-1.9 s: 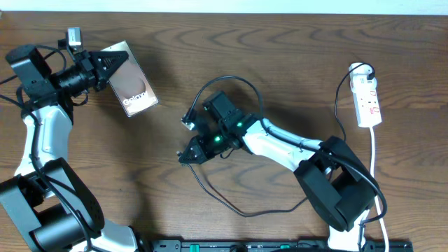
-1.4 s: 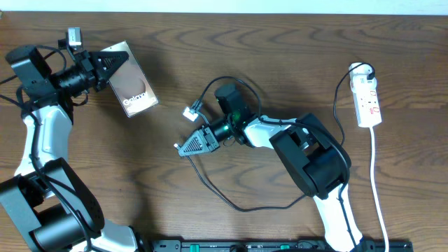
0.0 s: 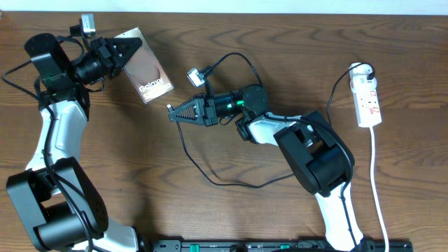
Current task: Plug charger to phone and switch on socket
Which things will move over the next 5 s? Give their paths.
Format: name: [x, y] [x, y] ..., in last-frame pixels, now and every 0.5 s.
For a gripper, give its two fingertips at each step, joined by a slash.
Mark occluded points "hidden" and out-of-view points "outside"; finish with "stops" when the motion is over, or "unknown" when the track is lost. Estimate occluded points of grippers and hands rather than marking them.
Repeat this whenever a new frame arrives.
Galaxy smartphone: [144, 65] [150, 67] [153, 67] [153, 67] [153, 67] [154, 68] [156, 68] [157, 67] [156, 71] [141, 75] [142, 76]
black charging cable: [289, 176] [288, 174] [288, 174] [288, 174] [288, 174] [288, 173] [288, 173] [288, 172] [285, 171] [273, 169] [273, 168]
robot's left gripper: [140, 42]/[140, 42] [150, 43]/[150, 43] [150, 44]/[151, 43] [151, 44]/[151, 43] [152, 44]/[152, 44] [153, 44]/[153, 44] [155, 45]/[155, 45] [157, 44]/[157, 44] [159, 47]/[159, 46] [141, 51]/[141, 51] [141, 51]/[141, 51]
robot's right gripper: [172, 115]/[172, 115] [171, 111]/[171, 111] [171, 111]/[171, 111] [171, 111]/[171, 111] [171, 111]/[171, 111] [171, 111]/[171, 111] [171, 111]/[171, 111] [172, 109]/[172, 109] [181, 94]/[178, 94] [208, 75]/[208, 77] [233, 77]/[252, 84]

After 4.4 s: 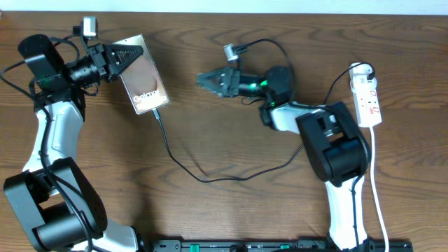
Galaxy smartphone: [141, 74] [142, 76] [147, 85] [158, 103] [170, 122] [175, 130] [175, 130] [174, 133] stops
black charging cable: [273, 169] [273, 168] [277, 171] [288, 178] [299, 185] [305, 189] [306, 190] stops
robot's left gripper: [142, 50]/[142, 50] [141, 51]/[141, 51] [151, 65]/[151, 64] [172, 100]/[172, 99] [175, 114]/[175, 113] [171, 115]/[172, 114] [168, 118]/[176, 111] [159, 128]/[174, 115] [154, 130]/[174, 115] [152, 132]/[172, 117] [131, 108]/[157, 96]
robot's right gripper: [200, 78]/[199, 81] [225, 77]/[240, 85] [275, 76]/[307, 86] [280, 82]/[313, 92] [281, 84]/[313, 94] stops

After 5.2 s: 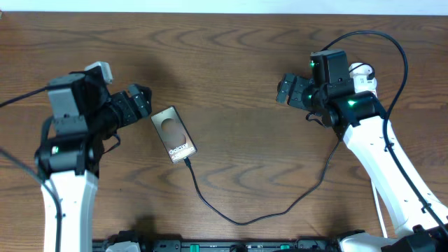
robot's right gripper: [281, 86]/[314, 96] [295, 93]/[329, 104] [405, 68]/[439, 88] [376, 92]/[399, 102] [357, 78]/[380, 85] [357, 78]/[381, 88] [353, 82]/[377, 93] [351, 83]/[374, 93] [350, 80]/[371, 93] [376, 93]/[404, 110] [391, 85]/[426, 104]

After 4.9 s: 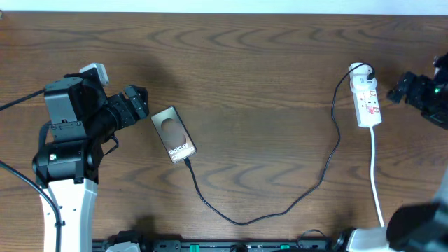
robot's left gripper: [116, 102]/[146, 91] [116, 101]/[146, 91] [116, 102]/[146, 91] [98, 115]/[131, 101] [92, 123]/[128, 114] [98, 135]/[132, 131] [110, 145]/[143, 141] stops
robot's right gripper: [390, 93]/[425, 112] [394, 78]/[429, 99] [394, 78]/[428, 98] [394, 78]/[428, 98] [394, 78]/[428, 99] [394, 78]/[428, 99] [394, 78]/[428, 99] [394, 78]/[428, 99] [394, 78]/[428, 99] [394, 78]/[428, 99] [397, 61]/[434, 78]

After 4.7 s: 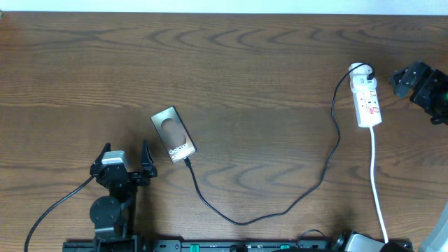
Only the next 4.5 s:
robot's right gripper: [394, 78]/[428, 99] [369, 50]/[408, 59] [324, 99]/[361, 100] [328, 129]/[365, 131] [333, 141]/[371, 145] stops

